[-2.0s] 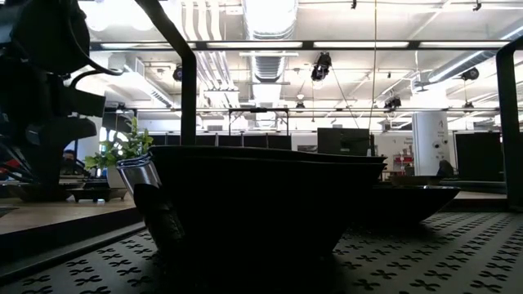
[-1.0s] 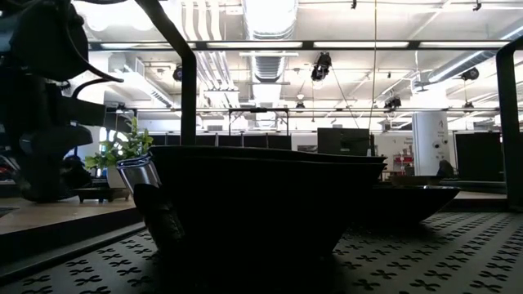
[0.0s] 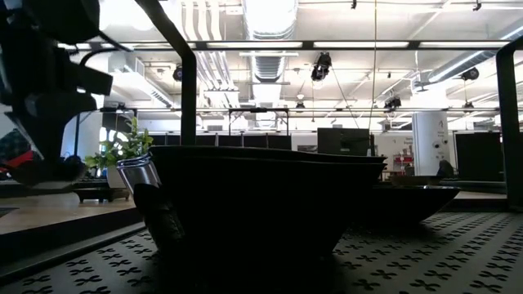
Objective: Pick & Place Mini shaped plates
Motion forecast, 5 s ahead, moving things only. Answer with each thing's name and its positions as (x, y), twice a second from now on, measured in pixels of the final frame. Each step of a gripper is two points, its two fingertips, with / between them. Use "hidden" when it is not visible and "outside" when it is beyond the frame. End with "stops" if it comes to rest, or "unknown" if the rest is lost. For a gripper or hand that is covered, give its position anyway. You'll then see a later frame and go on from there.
small brown rounded dish: (47, 174) (98, 132) (148, 91) (214, 65) (249, 65) (271, 90) (290, 111) (296, 122) hidden hidden hidden
robot's left gripper: (52, 161)/(52, 161) (88, 119)/(88, 119) (152, 76)/(152, 76) (219, 48)/(219, 48) (251, 46)/(251, 46) (286, 83)/(286, 83) (294, 96)/(294, 96) (304, 113)/(304, 113) (306, 129)/(306, 129) (299, 163)/(299, 163) (297, 174)/(297, 174)

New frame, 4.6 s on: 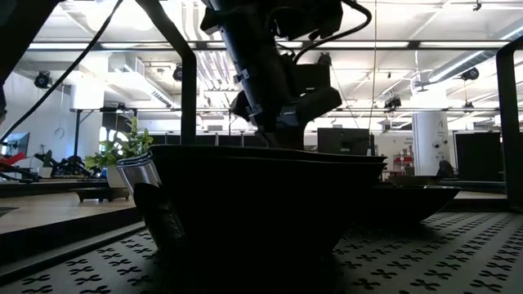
robot's left gripper: (298, 168)/(298, 168) (298, 174)/(298, 174) (300, 173)/(304, 174) (301, 114)/(305, 113) outside outside outside outside stops
robot's right gripper: outside outside outside outside (375, 15)/(374, 20) (348, 69)/(351, 73) (330, 126)/(338, 131) (317, 167)/(326, 169) (317, 183)/(325, 184) (311, 186)/(318, 187) (317, 188)/(317, 188)

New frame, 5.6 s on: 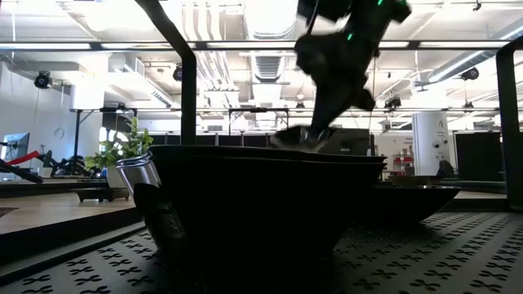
glossy black round plate: (302, 140) (352, 143) (402, 146) (408, 150) (403, 154) (399, 158) (396, 161) (393, 163) (394, 185) (394, 202) (394, 202)
robot's right gripper: (315, 130)/(315, 130) (359, 82)/(359, 82) (377, 121)/(377, 121) (369, 129)/(369, 130) (367, 131)/(367, 132) (371, 139)/(371, 139) (369, 137)/(369, 137) (369, 136)/(369, 137) (370, 127)/(368, 137) (357, 49)/(353, 59) (343, 0)/(341, 8)

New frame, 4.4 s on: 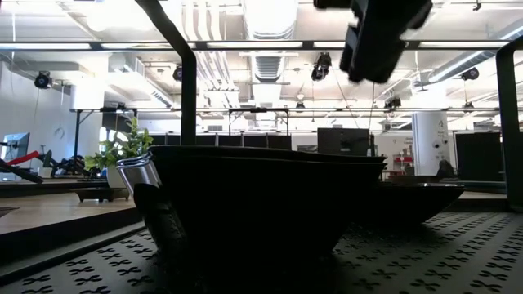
robot's left gripper: outside outside outside (158, 7)/(161, 5) (134, 61)/(138, 61) (116, 81)/(120, 80) (103, 103)/(108, 103) (94, 139)/(100, 140) (91, 159)/(97, 159) (88, 181)/(93, 181) (85, 189)/(91, 189)
robot's right gripper: (358, 68)/(354, 78) (345, 4)/(342, 11) outside outside outside outside outside outside outside stops

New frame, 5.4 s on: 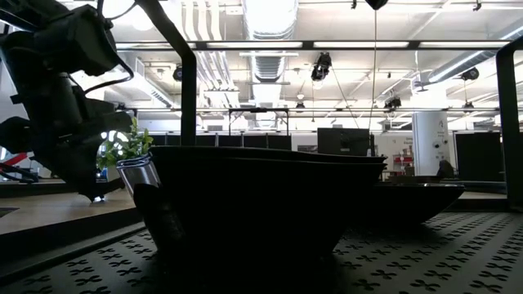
black square footed plate: (103, 187) (115, 192) (124, 194) (121, 192) (120, 190) (122, 194) (159, 154) (204, 100) (244, 53) (271, 30) (276, 22)
robot's left gripper: (85, 191)/(90, 190) (90, 189)/(96, 188) (102, 186)/(108, 184) (102, 186)/(108, 185) (106, 193)/(112, 191) (108, 196)/(112, 195) (136, 171)/(136, 171) (195, 91)/(195, 91) (242, 50)/(242, 50) (263, 23)/(263, 23) (269, 21)/(269, 21)
robot's right gripper: outside outside outside outside outside outside outside outside outside (313, 3)/(314, 7) (303, 13)/(304, 16)

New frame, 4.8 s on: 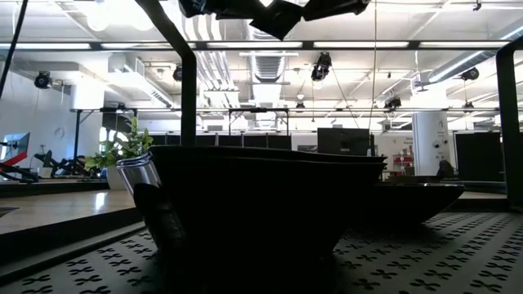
black square footed plate: (277, 20) (275, 25) (273, 30) (271, 34) (271, 34) (272, 32) (275, 21) (279, 19) (280, 19) (287, 16) (294, 12)
robot's left gripper: (269, 17)/(269, 17) (267, 27)/(267, 27) (263, 30)/(263, 30) (263, 31)/(263, 31) (263, 30)/(263, 30) (263, 30)/(263, 30) (270, 14)/(270, 14) (271, 14)/(271, 14) (270, 15)/(273, 13) (268, 14)/(272, 11) outside
robot's right gripper: (302, 15)/(304, 18) (303, 11)/(305, 14) (302, 7)/(303, 11) (302, 1)/(302, 6) (285, 7)/(284, 11) (286, 12)/(288, 16) (287, 18)/(289, 21) (288, 22)/(288, 22) (288, 21)/(288, 22) (289, 19)/(289, 19) (320, 17)/(320, 17)

